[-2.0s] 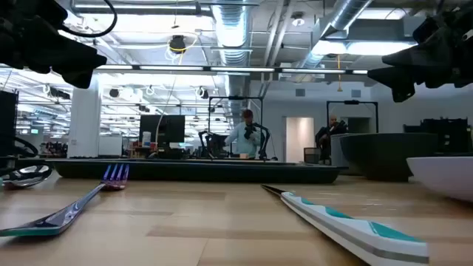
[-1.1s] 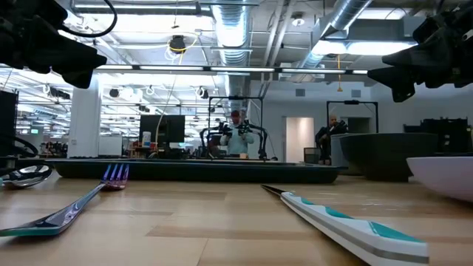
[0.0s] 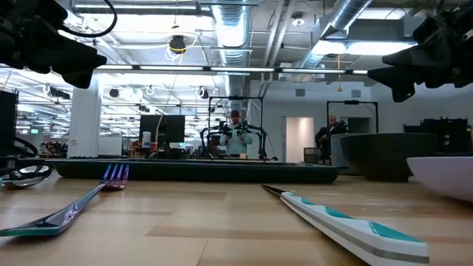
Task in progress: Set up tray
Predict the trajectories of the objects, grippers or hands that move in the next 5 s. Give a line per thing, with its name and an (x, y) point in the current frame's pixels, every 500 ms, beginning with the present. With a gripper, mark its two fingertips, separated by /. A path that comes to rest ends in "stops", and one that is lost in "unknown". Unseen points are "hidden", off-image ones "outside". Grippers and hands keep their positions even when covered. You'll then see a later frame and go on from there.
gray mug: (352, 154) (352, 154) (352, 154) (352, 154) (352, 154) (352, 154) (352, 154) (352, 154) (350, 143) (285, 124) (277, 149)
robot's left gripper: (103, 60)/(96, 54) (104, 57)/(97, 48) (116, 70)/(116, 59) (119, 56)/(119, 46) (118, 54)/(119, 44) (118, 58)/(119, 48) (118, 66)/(119, 56) (118, 68)/(120, 59) (118, 70)/(119, 61) stops
robot's right gripper: (381, 64)/(368, 77) (381, 64)/(368, 77) (378, 66)/(366, 78) (385, 6)/(371, 32) (365, 18)/(360, 41) (336, 83)/(349, 88) (335, 127)/(345, 123) (339, 148)/(347, 144) (331, 136)/(331, 136) (271, 116)/(271, 116) (263, 141)/(263, 141)

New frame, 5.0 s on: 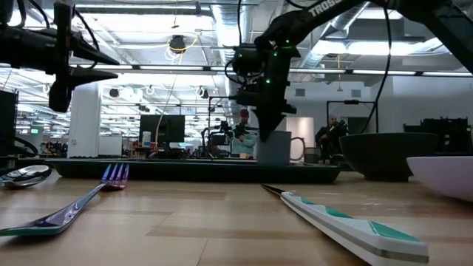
robot's right gripper: (263, 141)/(263, 141) (265, 142)/(265, 142) (263, 145)/(263, 145) (261, 146)/(265, 146) (257, 100)/(267, 103) (277, 10)/(289, 23) (393, 23)/(420, 29) outside outside outside outside

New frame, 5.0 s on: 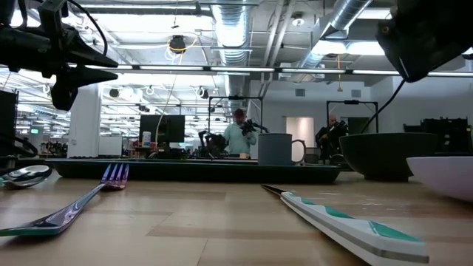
lavender plate: (449, 177) (453, 176) (439, 168) (423, 152) (408, 136) (369, 127) (293, 135) (265, 149) (261, 163) stops
robot's right gripper: outside outside outside outside outside (422, 102)/(422, 102) (328, 121)/(328, 121) (291, 137)/(291, 137) (295, 158)/(292, 158) (281, 111)/(282, 116) (337, 115)/(350, 116)

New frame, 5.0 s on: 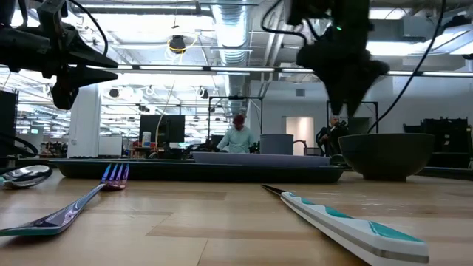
dark green bowl: (387, 156) (387, 156) (387, 156) (338, 113) (300, 122) (269, 130) (264, 132) (264, 132) (267, 136) (267, 140) (267, 145)
robot's left gripper: (117, 77)/(117, 68) (117, 77)/(117, 68) (117, 76)/(117, 68) (117, 77)/(117, 68) (117, 77)/(117, 68) (117, 77)/(118, 68) (117, 77)/(118, 68) (112, 69)/(108, 61) (110, 74)/(105, 69) (111, 74)/(105, 68) (111, 70)/(106, 64)
robot's right gripper: (337, 115)/(350, 116) (360, 137)/(371, 136) (372, 157)/(375, 155) (321, 106)/(321, 106) (278, 90)/(278, 90) (274, 127)/(274, 127) (265, 127)/(265, 127) (263, 127)/(263, 127) (263, 128)/(263, 128) (267, 138)/(267, 138) (258, 111)/(260, 116)

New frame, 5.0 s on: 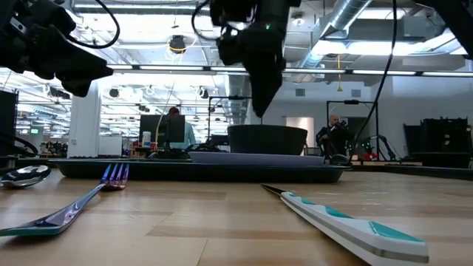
black cloth with white tag: hidden hidden hidden hidden hidden hidden hidden (15, 149) (31, 148) (72, 146) (95, 154)
spoon with teal handle: (22, 178) (22, 178) (22, 178) (22, 178) (22, 178) (22, 178) (22, 178) (22, 178) (27, 178) (36, 178) (36, 178)
robot's left gripper: (111, 70)/(106, 64) (84, 81)/(77, 74) outside outside outside outside outside outside (50, 121)/(50, 121) (103, 112)/(103, 112) (134, 135)/(134, 135)
robot's right gripper: (258, 111)/(260, 116) (251, 48)/(257, 60) (284, 62)/(293, 77) (288, 60)/(294, 74) (293, 64)/(296, 76) (298, 63)/(300, 76) (299, 63)/(301, 75) (299, 63)/(300, 76) (293, 67)/(294, 78) (252, 26)/(253, 44) (249, 25)/(251, 43)

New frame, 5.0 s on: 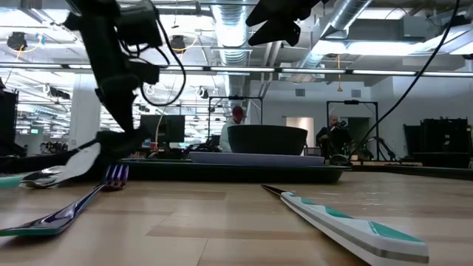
black cloth with white tag: (95, 154) (139, 157) (152, 162) (156, 161) stops
robot's left gripper: (134, 135)/(134, 135) (154, 147)/(154, 147) (163, 153)/(163, 153) (172, 147)/(173, 148) (171, 131)/(173, 133) (156, 78)/(162, 71) (148, 70)/(156, 61) (96, 74)/(107, 65) (96, 58)/(107, 46) (135, 99)/(155, 85) (76, 159)/(103, 155)
robot's right gripper: (249, 25)/(251, 43) (245, 26)/(249, 44) (244, 32)/(249, 49) (244, 35)/(249, 51) (249, 41)/(254, 57) (299, 68)/(310, 84) (306, 60)/(315, 77) (305, 65)/(316, 78) (327, 16)/(322, 47) (392, 63)/(378, 84) (403, 75)/(384, 90)

